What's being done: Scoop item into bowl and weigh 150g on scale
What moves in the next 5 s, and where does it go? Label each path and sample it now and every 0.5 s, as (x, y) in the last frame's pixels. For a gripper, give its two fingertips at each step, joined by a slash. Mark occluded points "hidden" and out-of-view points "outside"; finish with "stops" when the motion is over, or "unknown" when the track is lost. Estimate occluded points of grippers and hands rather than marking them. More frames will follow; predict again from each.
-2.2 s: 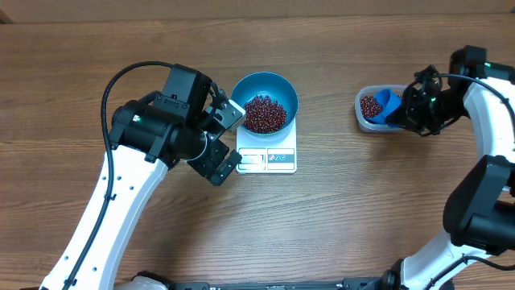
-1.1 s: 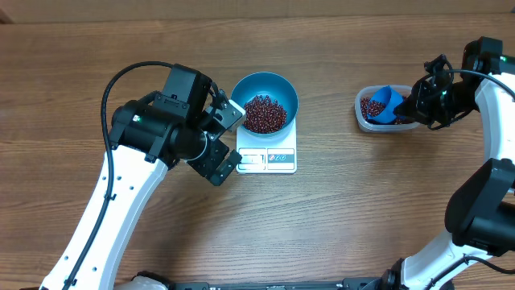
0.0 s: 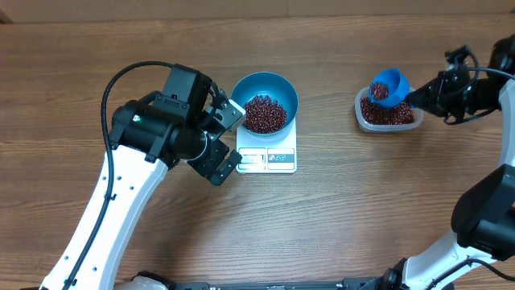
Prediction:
blue plastic scoop: (393, 89) (383, 70) (328, 78) (292, 91) (288, 92) (289, 93) (284, 96) (279, 98) (275, 99) stops
robot's right gripper: (408, 99)/(408, 99) (400, 83)/(400, 83) (342, 91)/(342, 91) (309, 100)/(309, 100) (301, 105)/(301, 105) (305, 104)/(305, 104) (293, 112)/(293, 112) (291, 114)/(291, 114) stops

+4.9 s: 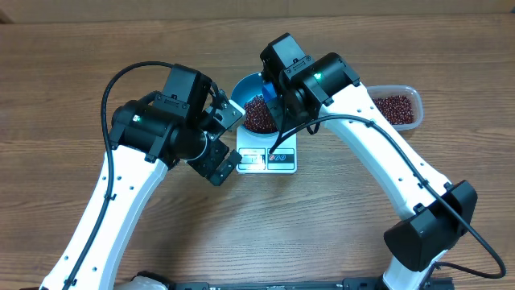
robot's right gripper: (289, 116)/(289, 116) (292, 115)/(292, 115) (290, 116)/(290, 116) (290, 116)/(290, 116) (290, 116)/(290, 116) (290, 115)/(290, 115) (291, 115)/(291, 115) (291, 115)/(291, 115) (291, 114)/(291, 114) (291, 114)/(291, 114) (301, 106)/(301, 106)

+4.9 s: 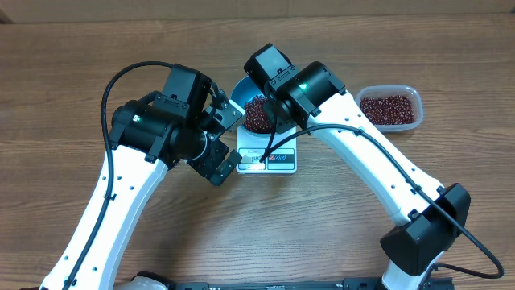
robot's right gripper: (296, 109)/(296, 109) (351, 92)/(351, 92) (384, 102)/(384, 102) (377, 116)/(377, 116) (373, 121)/(373, 121) (396, 117)/(396, 117) (382, 116)/(382, 116) (367, 119)/(367, 119) (371, 116)/(371, 116) (381, 115)/(381, 115) (379, 108)/(379, 108)

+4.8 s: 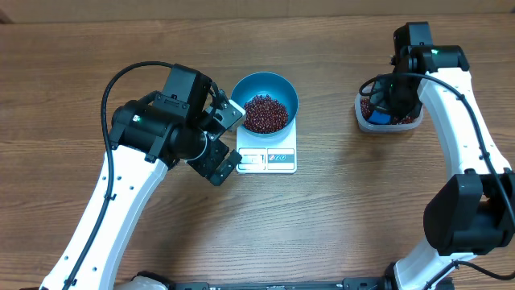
blue plastic scoop: (381, 109) (380, 107) (380, 105) (383, 102) (388, 105) (390, 92) (359, 73) (311, 80) (291, 90) (291, 93) (291, 95)
robot's right gripper: (381, 109)/(381, 110) (380, 107)/(380, 107) (377, 105)/(377, 105) (394, 103)/(394, 103) (410, 111)/(410, 111) (409, 106)/(409, 106) (366, 83)/(366, 83) (322, 95)/(322, 95) (304, 104)/(304, 104) (296, 112)/(296, 112) (303, 111)/(303, 111)

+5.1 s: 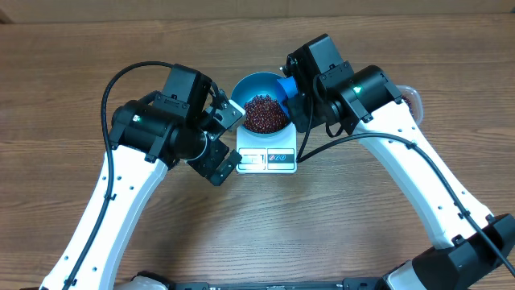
blue plastic scoop: (291, 96) (285, 93) (285, 93) (287, 93) (280, 93) (274, 93) (277, 92) (280, 90) (281, 90) stops
robot's right gripper: (302, 110)/(302, 110) (297, 111)/(297, 111) (298, 111)/(298, 111) (298, 109)/(298, 109) (289, 109)/(289, 109) (287, 110)/(287, 110) (290, 108)/(291, 108) (293, 107)/(293, 107) stops

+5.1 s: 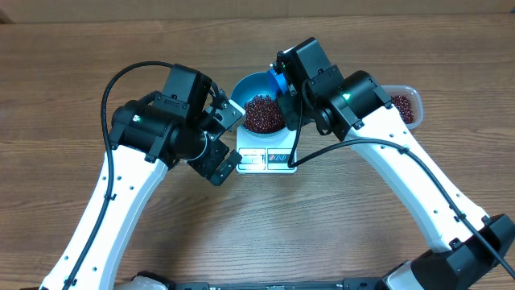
blue plastic scoop: (282, 86) (283, 85) (284, 84) (284, 84) (284, 84) (284, 84) (283, 82) (300, 70) (322, 55) (363, 47) (392, 74)
robot's right gripper: (295, 104)/(295, 104) (297, 103)/(297, 103) (299, 102)/(299, 102) (299, 102)/(299, 102) (299, 102)/(299, 102) (299, 102)/(299, 102) (298, 102)/(298, 102) (305, 91)/(306, 91) (340, 70)/(340, 70) (380, 64)/(380, 64) (408, 87)/(408, 87)

